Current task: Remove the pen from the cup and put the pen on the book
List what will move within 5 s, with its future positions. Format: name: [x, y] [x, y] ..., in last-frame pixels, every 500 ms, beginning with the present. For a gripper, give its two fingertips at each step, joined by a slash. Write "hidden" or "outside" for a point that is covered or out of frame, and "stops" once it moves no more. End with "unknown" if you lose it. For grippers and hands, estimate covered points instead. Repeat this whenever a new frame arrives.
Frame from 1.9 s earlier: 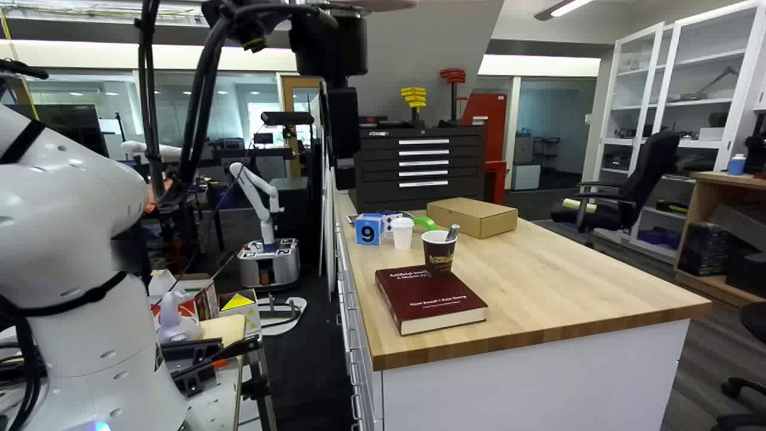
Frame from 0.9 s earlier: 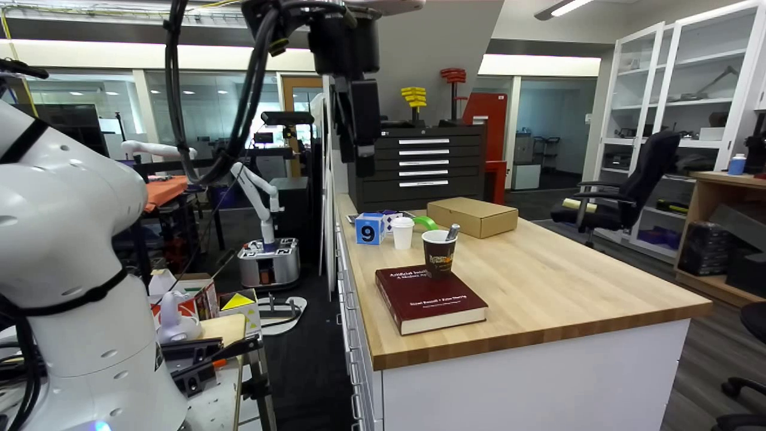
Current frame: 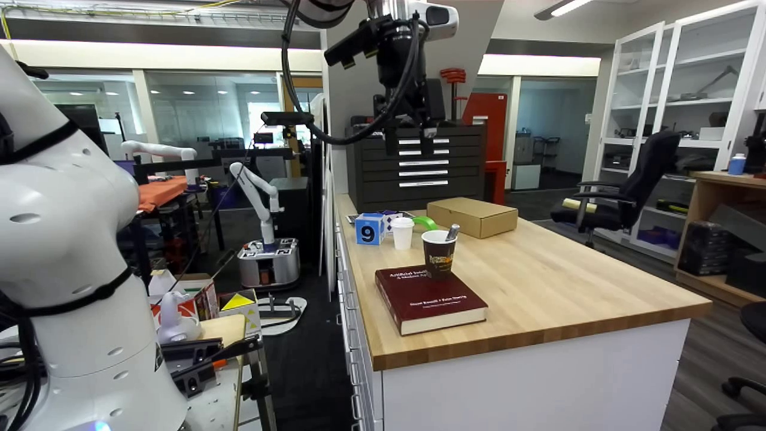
gripper: [427, 154]/[395, 155] [431, 155]/[398, 156] [437, 171]/[405, 168] [443, 185]/[411, 181] [454, 186]/[420, 183] [466, 193]/[432, 189] [467, 198]/[433, 194] [464, 219]/[431, 213] [468, 222]/[435, 216] [472, 229]/[439, 223] [472, 234]/[442, 229]

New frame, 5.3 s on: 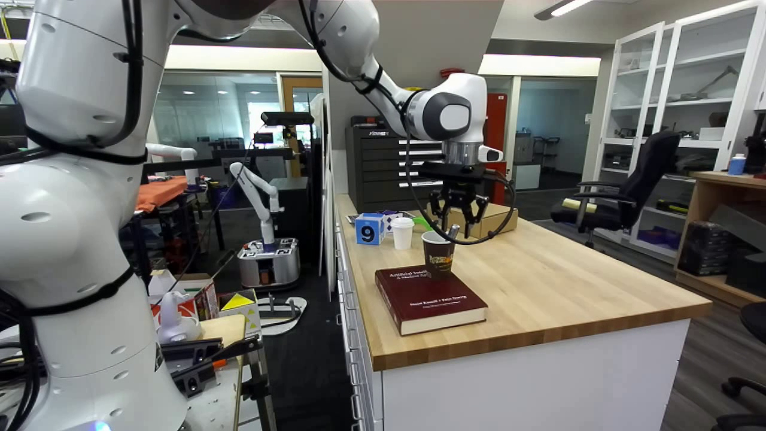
gray and black marker: [444, 248] [445, 249] [438, 246] [440, 229] [444, 204] [450, 191] [442, 215] [427, 245] [417, 274] [424, 293] [424, 293]
gripper: [467, 237]/[445, 232] [457, 235]/[448, 233] [446, 232]/[437, 230] [447, 215]/[438, 214] [451, 191]/[442, 191] [458, 172]/[449, 172] [453, 198]/[443, 197] [436, 240]/[427, 236] [423, 265]/[415, 260] [439, 276]/[418, 261] [448, 276]/[418, 254]

